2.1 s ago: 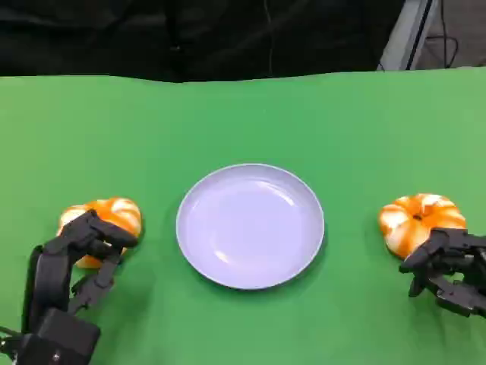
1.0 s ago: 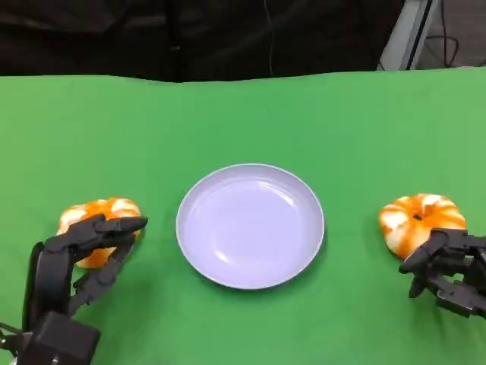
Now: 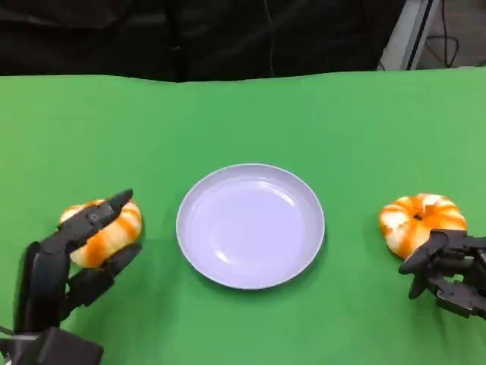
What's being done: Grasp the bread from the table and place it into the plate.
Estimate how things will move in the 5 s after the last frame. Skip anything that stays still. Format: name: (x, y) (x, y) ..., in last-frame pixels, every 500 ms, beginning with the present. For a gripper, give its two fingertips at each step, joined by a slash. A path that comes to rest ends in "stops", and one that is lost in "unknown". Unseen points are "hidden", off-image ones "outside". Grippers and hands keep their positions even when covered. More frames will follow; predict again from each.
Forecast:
orange and white bread: (99, 232) (99, 232) (99, 232) (99, 232) (99, 232) (100, 232) (101, 231) (101, 229) (103, 225) (107, 223) (108, 223)
left gripper: (141, 246)/(132, 191) (132, 250)/(117, 186) (122, 253)/(102, 183) (113, 258)/(90, 180) (127, 266)/(109, 184) (126, 265)/(110, 186) (120, 266)/(104, 190) (115, 264)/(102, 190) (116, 259)/(106, 189) (119, 257)/(117, 191) (119, 255)/(120, 196)

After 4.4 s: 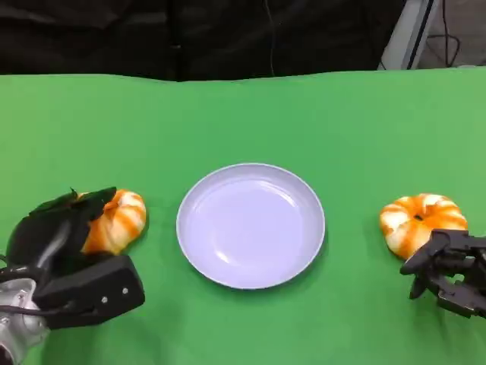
orange and white bread: (106, 223) (107, 223) (108, 223) (110, 224) (113, 224) (120, 220) (130, 207) (148, 195) (171, 183) (204, 184) (235, 191)
left gripper: (118, 257)/(116, 189) (119, 255)/(120, 195) (120, 254)/(123, 201) (120, 251)/(122, 205) (123, 252)/(124, 207) (129, 248)/(130, 204) (138, 238)/(140, 191) (153, 228)/(157, 179) (173, 219)/(180, 168) (205, 220)/(213, 169) (234, 225)/(244, 175)

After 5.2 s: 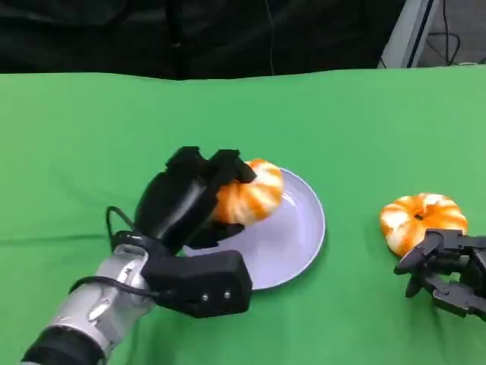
orange and white bread: (246, 193) (259, 198) (260, 205) (256, 213) (257, 220) (260, 227) (262, 233) stops
left gripper: (245, 227)/(255, 177) (257, 231)/(269, 183) (258, 237)/(271, 190) (254, 245)/(266, 198) (256, 251)/(267, 199) (260, 257)/(270, 200) (264, 261)/(272, 197) (264, 259)/(271, 185) (262, 259)/(268, 183) (248, 259)/(251, 183) (239, 265)/(241, 193)

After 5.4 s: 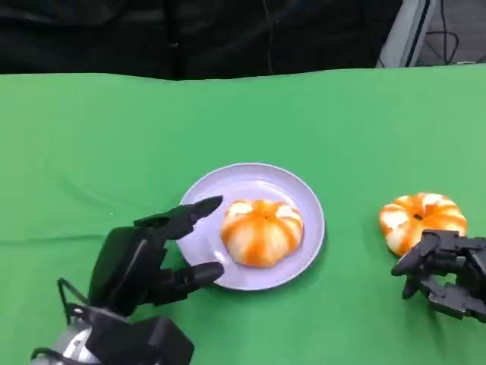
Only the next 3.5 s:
left gripper: (223, 268)/(222, 198) (196, 265)/(190, 195) (144, 275)/(134, 211) (118, 270)/(109, 216) (124, 259)/(138, 231) (117, 270)/(142, 260) (116, 271)/(140, 263) (115, 272)/(138, 265)

